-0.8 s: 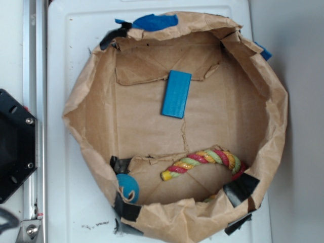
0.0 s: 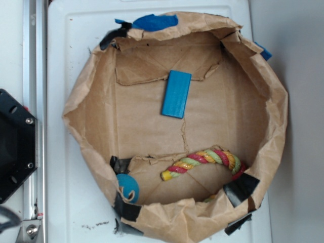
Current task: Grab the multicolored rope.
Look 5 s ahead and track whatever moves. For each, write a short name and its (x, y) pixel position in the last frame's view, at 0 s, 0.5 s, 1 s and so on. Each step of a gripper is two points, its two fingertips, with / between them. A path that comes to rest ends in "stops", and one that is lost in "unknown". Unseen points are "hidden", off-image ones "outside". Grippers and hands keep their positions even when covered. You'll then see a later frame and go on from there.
robot's right gripper: outside (96, 112)/(98, 189) (154, 123)/(137, 190) (189, 133)/(163, 210) (198, 119)/(178, 177) (200, 110)/(182, 154) (215, 124)/(201, 167) (227, 133)/(215, 177) (217, 147)/(204, 192) (215, 155)/(200, 200) (213, 151)/(199, 192)

